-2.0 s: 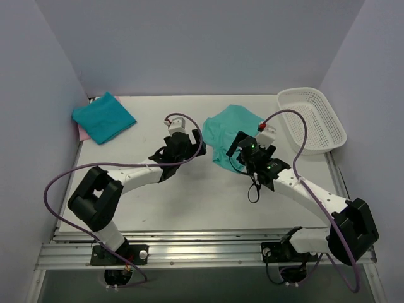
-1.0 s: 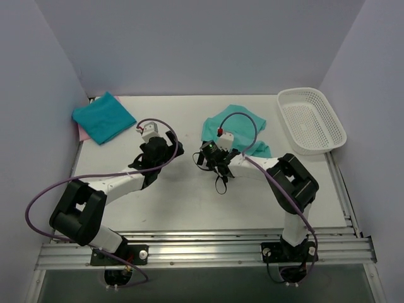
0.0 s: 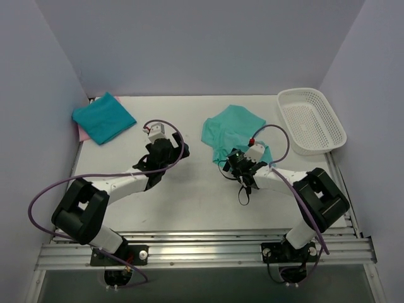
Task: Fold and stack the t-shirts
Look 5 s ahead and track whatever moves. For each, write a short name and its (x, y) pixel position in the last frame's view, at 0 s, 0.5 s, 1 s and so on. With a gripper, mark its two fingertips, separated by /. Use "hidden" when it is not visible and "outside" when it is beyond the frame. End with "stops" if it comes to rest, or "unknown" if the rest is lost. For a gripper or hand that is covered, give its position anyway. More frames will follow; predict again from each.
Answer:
mint green t-shirt: (236, 136) (235, 136) (234, 136) (237, 140) (242, 156) (264, 168) (250, 169) (236, 171) (235, 177) stops
left gripper: (175, 133)/(189, 153) (175, 134)/(189, 154) (174, 133)/(188, 153) (171, 129)/(186, 150) (173, 131)/(188, 151) (177, 133)/(191, 153) (173, 131)/(189, 151) (170, 130)/(186, 149) (177, 127)/(193, 147) (203, 117)/(215, 138) (208, 128)/(220, 148)
right gripper: (225, 169)/(234, 150) (225, 165)/(230, 156) (227, 164)/(229, 160) (214, 127)/(217, 123) (251, 129)/(254, 125) (281, 134)/(284, 129) (272, 133)/(275, 128) (264, 132)/(266, 127) (259, 154)/(261, 150) (263, 162)/(265, 158) (262, 163)/(265, 159)

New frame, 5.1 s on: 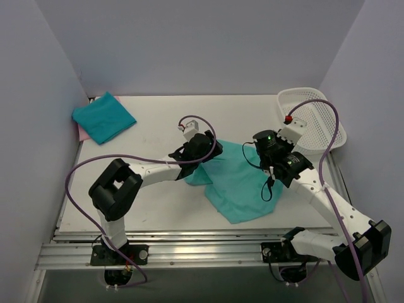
mint green t-shirt: (235, 177) (235, 177) (235, 177) (235, 177) (235, 177) (232, 172) (229, 170) (224, 170) (229, 172) (215, 180) (202, 162)
left gripper: (209, 131)/(222, 151) (208, 140)/(220, 157) (210, 138)/(222, 156) (213, 142)/(222, 156) (218, 152)/(222, 157) (213, 145)/(216, 149) (207, 142)/(210, 146) (186, 135)/(188, 139) (151, 130)/(154, 134) (140, 123)/(142, 126) (143, 102)/(150, 110)
right gripper: (262, 163)/(264, 160) (262, 163)/(264, 160) (262, 164)/(264, 160) (262, 164)/(264, 161) (262, 165)/(264, 161) (264, 167)/(267, 163) (267, 167)/(269, 163) (277, 156)/(280, 153) (309, 153)/(312, 149) (278, 140)/(281, 136) (233, 116)/(242, 109)

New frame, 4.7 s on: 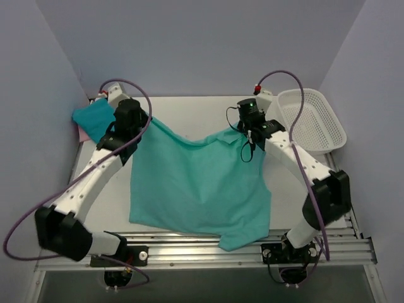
mint green t-shirt: (199, 183) (204, 142) (205, 141) (205, 141) (204, 143) (205, 173) (205, 191) stops
left gripper: (146, 116)/(148, 119) (140, 90)/(152, 102) (122, 70)/(142, 89) (159, 125)/(173, 141) (173, 152)/(177, 156) (178, 179)/(180, 183) (154, 172)/(169, 192) (156, 158)/(173, 181) (148, 161)/(166, 182) stops
right gripper: (239, 128)/(241, 124) (229, 106)/(244, 95) (234, 89)/(249, 67) (237, 144)/(247, 130) (236, 153)/(239, 149) (228, 182)/(231, 179) (242, 205)/(256, 188) (221, 163)/(234, 143) (231, 144)/(242, 134) (230, 143)/(239, 137) (229, 145)/(234, 141)

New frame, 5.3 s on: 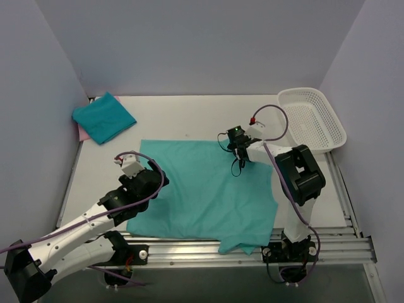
mint green t-shirt: (205, 192) (206, 191) (206, 191) (206, 191) (206, 189) (206, 188) (206, 188) (206, 188) (206, 188) (209, 181) (211, 170)
left gripper: (151, 160)/(169, 182) (153, 161)/(170, 183) (153, 161)/(170, 183) (152, 161)/(169, 183) (152, 160)/(169, 182) (151, 160)/(169, 181) (150, 156)/(167, 178) (149, 141)/(162, 158) (153, 136)/(159, 143) (157, 135)/(160, 138) (156, 120)/(161, 124)
right gripper: (229, 147)/(232, 145) (234, 146)/(237, 143) (233, 144)/(236, 141) (233, 143)/(237, 141) (231, 135)/(234, 133) (228, 120)/(235, 115) (243, 115)/(258, 101) (258, 131)/(273, 116) (257, 144)/(263, 138) (252, 137)/(255, 134) (249, 125)/(252, 121)

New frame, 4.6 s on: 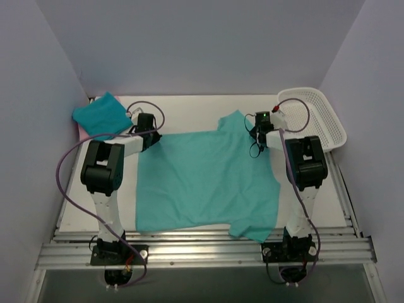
mint green t-shirt: (210, 179) (212, 167) (214, 162) stops
left gripper: (157, 134)/(161, 137) (156, 114)/(161, 119) (147, 90)/(157, 104) (144, 114)/(159, 135) (149, 152)/(166, 173) (155, 165)/(170, 184) (160, 164)/(175, 183) (159, 162)/(174, 182) (158, 162)/(174, 181) (160, 162)/(174, 182) (162, 163)/(175, 184)
right gripper: (251, 134)/(254, 131) (248, 121)/(252, 118) (248, 112)/(257, 101) (259, 130)/(277, 112) (269, 165)/(290, 148) (261, 190)/(283, 186) (237, 195)/(261, 212) (238, 200)/(266, 214) (234, 210)/(264, 223) (234, 212)/(262, 226) (243, 206)/(265, 221)

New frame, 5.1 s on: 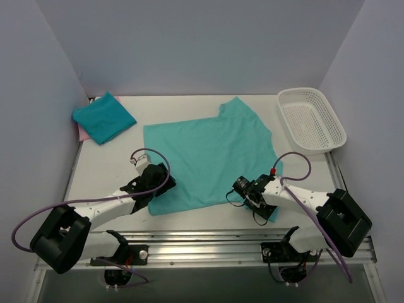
mint green t-shirt: (213, 161) (213, 160) (213, 160) (213, 160) (213, 160) (213, 160) (212, 160) (210, 158) (208, 155) (207, 153) (206, 150)
left gripper: (162, 163)/(175, 184) (163, 163)/(176, 184) (152, 175)/(167, 197) (147, 193)/(160, 214) (152, 193)/(165, 214) (158, 197)/(168, 213) (165, 204)/(169, 211) (162, 201)/(165, 205) (156, 187)/(159, 190) (148, 176)/(150, 179) (144, 169)/(146, 172)
right gripper: (246, 203)/(266, 218) (252, 205)/(263, 213) (252, 205)/(264, 213) (254, 205)/(266, 213) (257, 207)/(268, 215) (261, 209)/(269, 216) (264, 211)/(270, 216) (267, 212)/(271, 217) (262, 202)/(266, 207) (246, 187)/(250, 191) (237, 173)/(242, 177)

